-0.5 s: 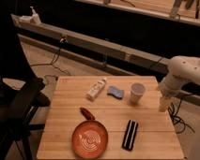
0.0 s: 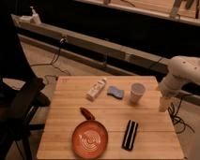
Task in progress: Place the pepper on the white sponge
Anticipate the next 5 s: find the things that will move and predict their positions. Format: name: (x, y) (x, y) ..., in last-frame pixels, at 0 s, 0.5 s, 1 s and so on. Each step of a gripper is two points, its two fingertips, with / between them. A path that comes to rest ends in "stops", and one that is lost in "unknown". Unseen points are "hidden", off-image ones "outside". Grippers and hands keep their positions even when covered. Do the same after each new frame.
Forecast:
robot's right gripper: (161, 113)/(157, 93) (161, 113)/(157, 93) (161, 113)/(157, 93) (161, 113)/(157, 93) (161, 112)/(158, 93) (162, 112)/(158, 93) (162, 112)/(158, 92) (153, 111)/(146, 91) (136, 112)/(128, 92) (133, 114)/(124, 94) (124, 113)/(115, 95)

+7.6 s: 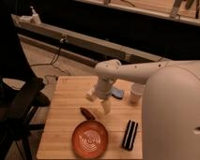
robot's right gripper: (106, 115)/(93, 100) (102, 115)/(89, 101) (102, 116)/(88, 102) (99, 117)/(93, 100) (96, 117)/(95, 100) (96, 117)/(92, 101) (96, 118)/(92, 101) (95, 118)/(91, 101) (88, 122)/(86, 103) (82, 120)/(79, 101) (83, 117)/(80, 102)

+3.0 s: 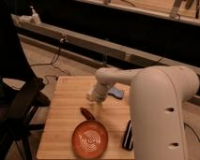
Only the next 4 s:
robot's right gripper: (96, 118)/(92, 101) (95, 118)/(91, 101) (88, 122)/(86, 103) (82, 120)/(79, 101) (83, 117)/(80, 102) (83, 116)/(81, 102) (87, 113)/(85, 100) (87, 116)/(84, 98) (87, 120)/(84, 102)

